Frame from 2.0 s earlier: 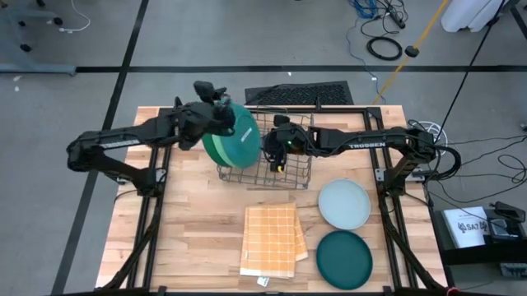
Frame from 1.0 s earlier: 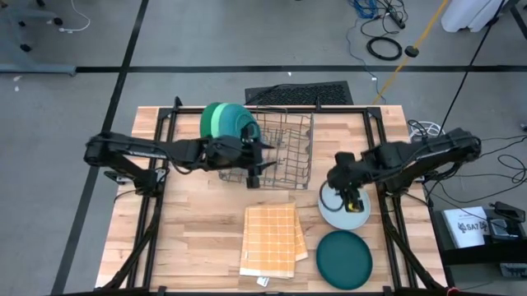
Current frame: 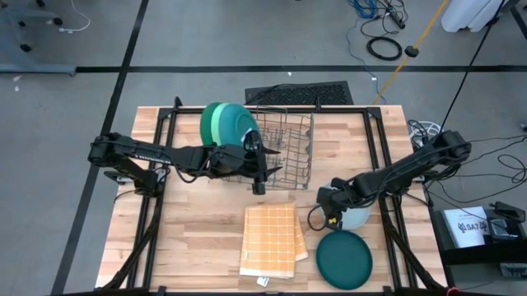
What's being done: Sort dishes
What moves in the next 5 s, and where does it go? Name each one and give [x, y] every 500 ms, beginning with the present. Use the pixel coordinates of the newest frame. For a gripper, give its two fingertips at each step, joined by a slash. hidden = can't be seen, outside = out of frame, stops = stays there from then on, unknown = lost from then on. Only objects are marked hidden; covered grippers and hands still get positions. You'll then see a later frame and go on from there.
light blue plate: [344, 204] [345, 203] [339, 196] [333, 193] [329, 192] [325, 187] [320, 189] [316, 191] [312, 190] [305, 173] [295, 141]
robot's left gripper: [280, 153]/[282, 167] [280, 153]/[282, 167] [281, 156]/[282, 170] [281, 156]/[282, 171] [281, 157]/[281, 171] [282, 167]/[281, 182] [289, 176]/[286, 190] [297, 180]/[294, 193] [294, 193]/[293, 195] [287, 188]/[286, 190] [283, 155]/[283, 157]
robot's right gripper: [325, 215]/[326, 207] [321, 218]/[324, 210] [321, 216]/[324, 210] [324, 212]/[324, 212] [335, 212]/[335, 212] [343, 208]/[343, 208] [339, 210]/[339, 210] [336, 211]/[336, 211] [332, 211]/[330, 208] [331, 193]/[326, 177] [340, 163]/[340, 147]

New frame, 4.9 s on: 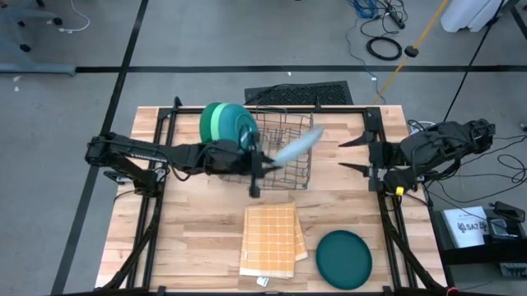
light blue plate: [297, 146] [284, 122] [274, 132] [273, 134] [272, 137] [272, 138] [272, 140] [273, 141] [273, 141] [273, 141] [269, 139]
robot's left gripper: [284, 165]/[284, 167] [281, 135]/[282, 136] [276, 139]/[277, 140] [272, 139]/[273, 140] [274, 145]/[276, 145] [273, 145]/[276, 146] [270, 143]/[279, 148] [270, 132]/[279, 139] [285, 139]/[290, 149] [276, 140]/[276, 141] [261, 132]/[262, 133]
robot's right gripper: [338, 163]/[338, 148] [339, 166]/[339, 151] [334, 173]/[334, 158] [332, 174]/[331, 160] stops

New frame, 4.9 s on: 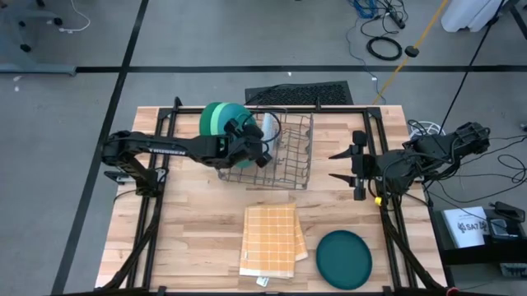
small dark teal plate: [344, 260] [344, 260] [344, 260] [344, 260] [344, 260] [344, 260] [344, 264] [343, 267] [318, 247] [297, 175] [295, 138]
robot's left gripper: [260, 134]/[261, 135] [275, 144]/[275, 145] [276, 144]/[276, 146] [256, 139]/[257, 140] [281, 155]/[281, 157] [281, 157]/[282, 159] [282, 168]/[282, 169] [281, 173]/[281, 175] [269, 173]/[269, 175] [259, 187]/[260, 189] [266, 141]/[269, 147]
robot's right gripper: [329, 174]/[329, 160] [329, 175]/[329, 161] [325, 178]/[325, 163] [325, 178]/[325, 164] [339, 207]/[338, 195] [339, 236]/[337, 223] [335, 243]/[331, 231] [334, 243]/[334, 242] [319, 224]/[319, 224] [313, 162]/[313, 162] [324, 124]/[324, 124]

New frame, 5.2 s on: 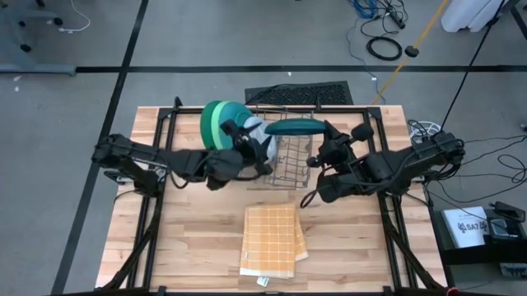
small dark teal plate: [296, 127] [295, 123] [283, 123] [275, 128] [271, 135] [276, 137] [275, 138] stops
robot's left gripper: [262, 123]/[271, 135] [268, 110]/[275, 119] [269, 105]/[269, 106] [276, 115]/[276, 115] [274, 122]/[274, 122] [282, 124]/[281, 125] [282, 125]/[281, 125] [282, 127]/[280, 128] [283, 128]/[282, 129] [284, 124]/[276, 130] [280, 117]/[271, 123]
robot's right gripper: [325, 121]/[325, 121] [325, 119]/[325, 119] [313, 133]/[316, 128] [312, 159]/[315, 148] [321, 156]/[324, 145] stops

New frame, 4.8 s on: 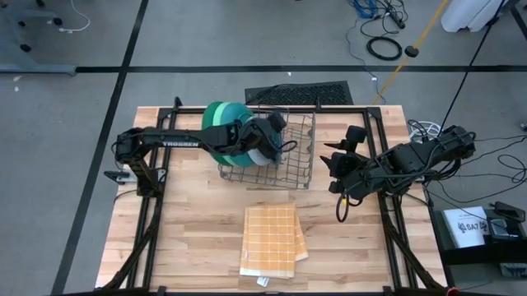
small dark teal plate: [274, 142] [274, 142] [263, 146] stops
robot's left gripper: [283, 120]/[275, 126] [277, 115]/[269, 121] [265, 103]/[259, 111] [262, 131]/[257, 142] [265, 137]/[265, 153] [227, 149]/[228, 150] [215, 165]/[215, 165] [214, 175]/[214, 175] [209, 179]/[209, 179] stops
robot's right gripper: [321, 155]/[325, 144] [321, 155]/[325, 144] [321, 155]/[325, 144] [321, 155]/[325, 144] [310, 171]/[311, 160] [325, 168]/[325, 167] [342, 171]/[342, 171] [338, 185]/[338, 185] [337, 186]/[337, 186] [339, 180]/[339, 180] [338, 181]/[338, 181]

